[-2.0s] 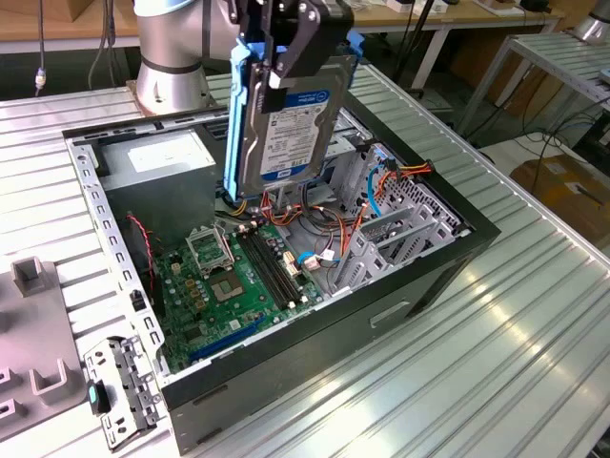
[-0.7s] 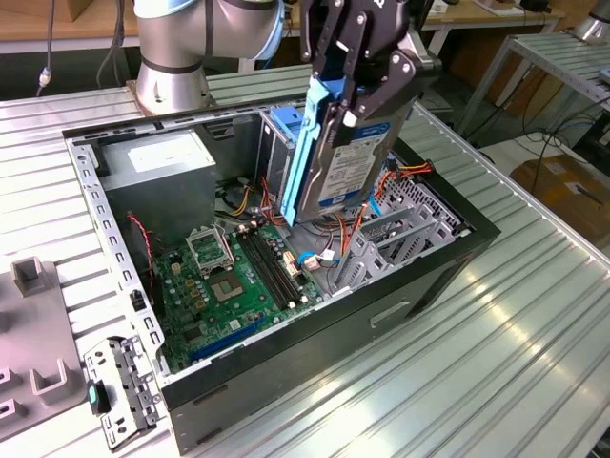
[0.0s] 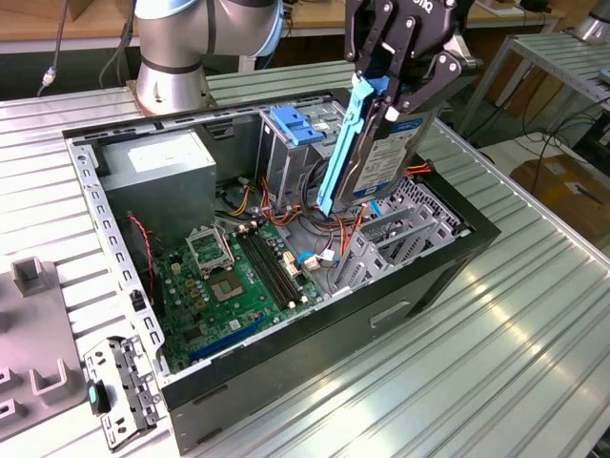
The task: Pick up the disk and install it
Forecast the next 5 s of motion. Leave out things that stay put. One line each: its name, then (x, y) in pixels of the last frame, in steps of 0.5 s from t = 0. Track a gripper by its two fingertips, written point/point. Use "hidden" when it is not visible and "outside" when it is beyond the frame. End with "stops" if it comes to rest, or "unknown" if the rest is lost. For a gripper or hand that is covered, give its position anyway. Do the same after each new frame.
hard drive in blue caddy: (379, 145) (382, 147) (383, 148) (384, 149) (385, 152) (392, 161) (405, 164) (413, 166) (418, 167) stops
gripper: (363, 118)/(380, 135) (366, 119)/(383, 136) (367, 120)/(384, 137) (367, 120)/(384, 137) (369, 124)/(387, 141) (377, 133)/(395, 150) (392, 136)/(410, 153) (409, 137)/(426, 153) stops

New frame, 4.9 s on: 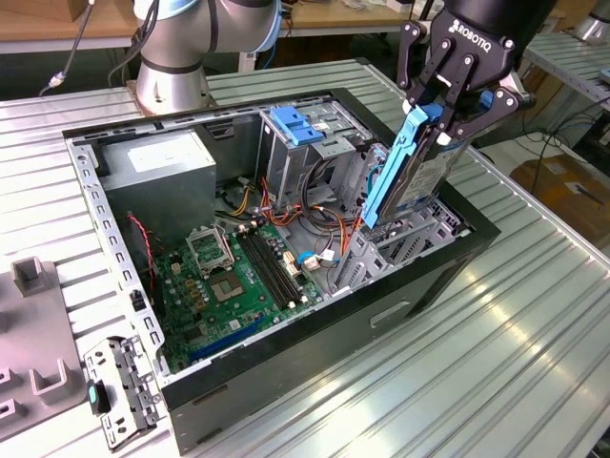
hard drive in blue caddy: (418, 167) (418, 167) (420, 172) (421, 175) (419, 177) stops
gripper: (410, 138)/(427, 154) (410, 139)/(428, 156) (413, 145)/(431, 162) (412, 147)/(430, 164) (411, 150)/(429, 166) (411, 152)/(428, 169) stops

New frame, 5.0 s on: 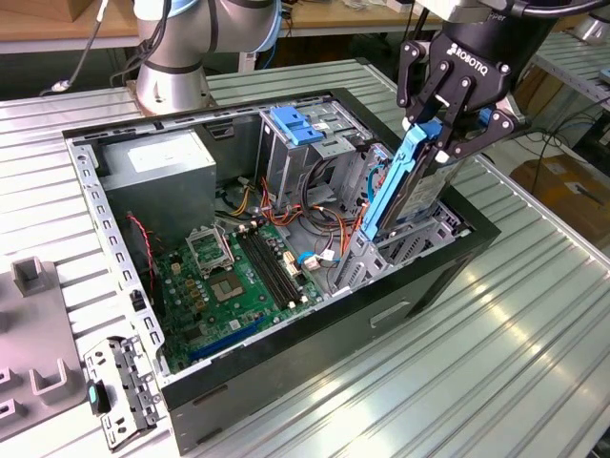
hard drive in blue caddy: (417, 180) (417, 182) (417, 182) (399, 215) (382, 248) stops
gripper: (409, 154)/(426, 171) (409, 155)/(426, 172) (409, 155)/(426, 172) (408, 155)/(426, 172) (402, 161)/(424, 182) (400, 171)/(418, 188) (405, 188)/(406, 188) (401, 195)/(402, 196) (398, 202)/(398, 203) (395, 207)/(395, 207) (395, 207)/(395, 207)

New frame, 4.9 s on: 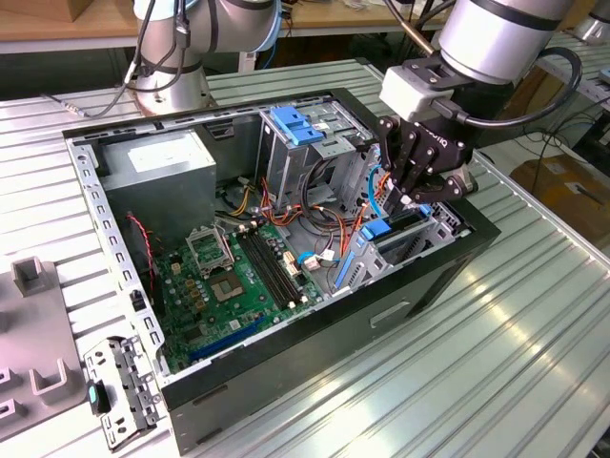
gripper: (395, 207)/(395, 207) (395, 207)/(395, 207) (395, 207)/(396, 207) (400, 205)/(401, 205) (407, 202)/(407, 203) (408, 202)/(408, 202) (414, 197)/(414, 198) (425, 192)/(425, 192) (429, 187)/(430, 188) stops

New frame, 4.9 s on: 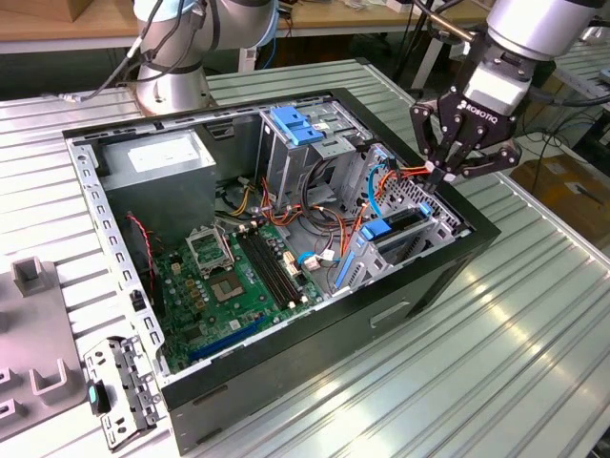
gripper: (431, 185)/(432, 185) (433, 182)/(434, 183) (436, 177)/(436, 177) (438, 172)/(438, 172) (438, 166)/(438, 166) (432, 156)/(433, 156) (432, 157)/(432, 158) (431, 159)/(432, 159) (430, 159)/(435, 160) stops

